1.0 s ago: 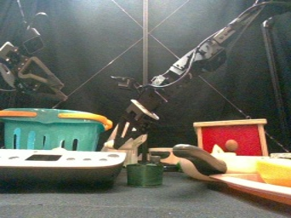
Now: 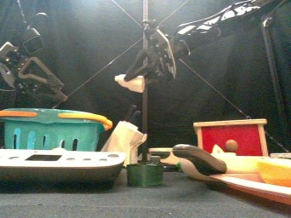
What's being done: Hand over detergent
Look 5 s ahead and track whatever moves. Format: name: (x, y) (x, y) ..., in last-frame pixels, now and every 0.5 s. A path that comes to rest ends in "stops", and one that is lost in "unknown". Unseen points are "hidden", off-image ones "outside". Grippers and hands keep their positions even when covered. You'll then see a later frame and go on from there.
small white detergent bottle: (132, 83) (150, 74) (171, 70) (193, 72) (196, 72) (199, 73) (200, 75) (200, 81) (200, 83) (200, 85) (200, 88)
robot's left gripper: (51, 85) (50, 86) (49, 88) (49, 88) (49, 88) (85, 68) (148, 68) (173, 68) (180, 74) (185, 74) (185, 76)
robot's right gripper: (137, 76) (150, 64) (177, 63) (204, 70) (217, 81) (210, 73) (208, 72) (208, 75) (208, 76) (208, 77) (207, 80)

